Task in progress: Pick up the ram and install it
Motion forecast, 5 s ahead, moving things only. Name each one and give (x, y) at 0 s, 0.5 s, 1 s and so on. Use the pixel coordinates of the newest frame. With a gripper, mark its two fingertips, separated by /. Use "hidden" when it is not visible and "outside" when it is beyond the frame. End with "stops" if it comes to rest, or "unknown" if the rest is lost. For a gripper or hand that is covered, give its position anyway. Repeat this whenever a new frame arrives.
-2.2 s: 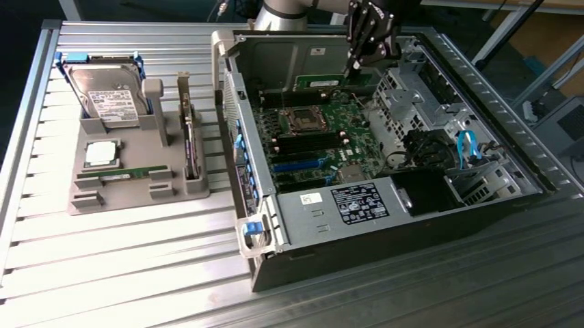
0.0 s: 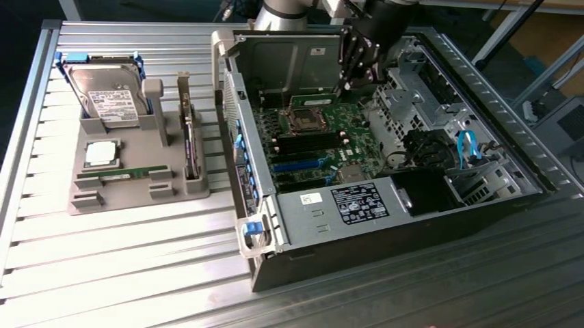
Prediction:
green RAM stick: (326, 98) (325, 102) (323, 106) (322, 109) (321, 113) (320, 116) (319, 119) (318, 122) stops
gripper: (328, 100)/(328, 101) (326, 106)/(326, 107) (324, 109)/(325, 110) (324, 112)/(324, 113) (322, 115)/(323, 116) (321, 118)/(322, 119) (320, 122)/(320, 123) (319, 124)/(319, 125) stops

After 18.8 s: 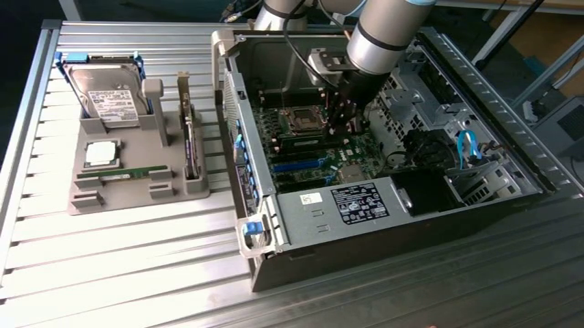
gripper: (315, 143)/(316, 144) (315, 143)/(316, 144) (315, 144)/(315, 145) (315, 145)/(315, 146) (314, 144)/(315, 146) (313, 139)/(317, 151) (313, 139)/(317, 151) (314, 136)/(318, 148) (316, 131)/(320, 143) (317, 128)/(321, 140) (318, 124)/(323, 136)

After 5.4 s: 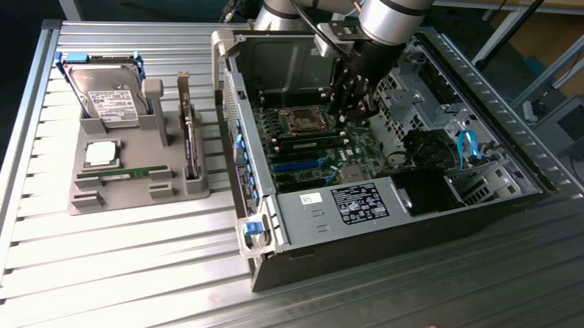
gripper: (320, 120)/(324, 133) (321, 116)/(326, 129) (323, 111)/(328, 124) (324, 109)/(329, 122) (324, 108)/(329, 120) (325, 106)/(330, 119) (326, 103)/(331, 116) (326, 103)/(331, 116) (326, 103)/(331, 116) (326, 104)/(331, 116) (328, 110)/(328, 110)

